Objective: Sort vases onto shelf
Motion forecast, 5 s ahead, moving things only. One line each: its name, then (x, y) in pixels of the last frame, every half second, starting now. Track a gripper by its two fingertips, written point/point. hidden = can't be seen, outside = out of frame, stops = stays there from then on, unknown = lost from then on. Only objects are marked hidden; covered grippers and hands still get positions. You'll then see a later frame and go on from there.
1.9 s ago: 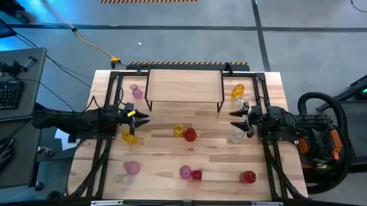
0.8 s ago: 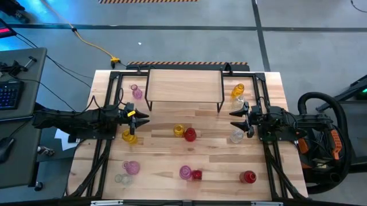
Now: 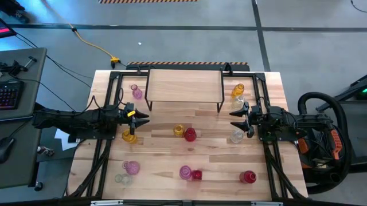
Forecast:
robot's right gripper: (230, 123)/(229, 114) (230, 123)/(229, 114) (230, 123)/(229, 114) (230, 123)/(229, 114) (230, 123)/(229, 114) (230, 123)/(229, 114) (230, 123)/(229, 114) (230, 120)/(230, 112) (230, 120)/(230, 112) (237, 110)/(238, 104) (239, 103)/(243, 96)

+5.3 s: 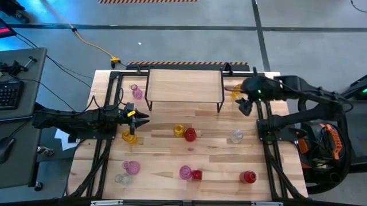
robot's right gripper: (235, 101)/(240, 93) (240, 97)/(246, 91) (238, 100)/(243, 95) (236, 101)/(241, 96) (237, 102)/(241, 97) (237, 102)/(241, 96) (236, 104)/(241, 98) (236, 105)/(240, 100) (235, 105)/(239, 100) stops

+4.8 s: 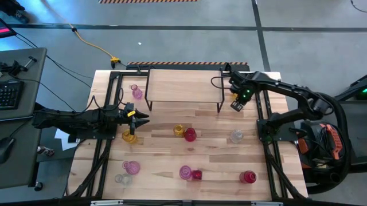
clear glass vase: (238, 103) (239, 93) (239, 83) (234, 74) (221, 66) (218, 69) (216, 70) stops
robot's right gripper: (240, 103)/(240, 102) (243, 102)/(243, 102) (242, 89)/(242, 89) (237, 72)/(237, 71) (223, 66)/(223, 66) (217, 71)/(217, 71) stops

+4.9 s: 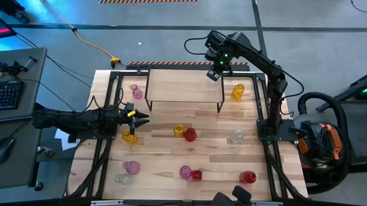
robot's right gripper: (215, 73)/(216, 72) (213, 73)/(215, 70) (214, 73)/(216, 71) (214, 74)/(216, 70) (213, 72)/(215, 68) (213, 73)/(216, 69) (206, 91)/(207, 86) (203, 111)/(204, 106) (198, 125)/(199, 120) (191, 126)/(192, 120) (194, 128)/(195, 123)

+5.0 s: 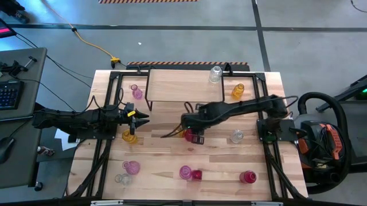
round red glass vase: (190, 134) (190, 134) (190, 134) (191, 134) (191, 133) (192, 129) (193, 123) (194, 108) (197, 83) (197, 77) (198, 74)
robot's right gripper: (194, 128)/(195, 123) (194, 130)/(195, 125) (191, 130)/(191, 126) (191, 132)/(191, 127) (192, 130)/(192, 129) (195, 128)/(195, 128) (195, 123)/(195, 123) (197, 105)/(197, 105) (200, 76)/(200, 76) (200, 74)/(200, 74) (199, 71)/(199, 71)

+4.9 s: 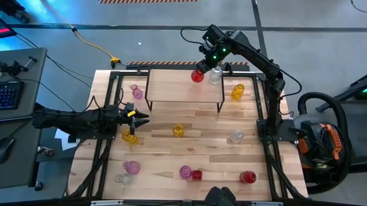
robot's right gripper: (201, 71)/(201, 71) (200, 71)/(200, 71) (201, 71)/(201, 71) (200, 70)/(201, 70) (199, 71)/(200, 70) (198, 71)/(201, 70) (200, 70)/(202, 69) (204, 69)/(206, 68) (204, 83)/(206, 80) (200, 97)/(202, 94) (193, 114)/(194, 110)

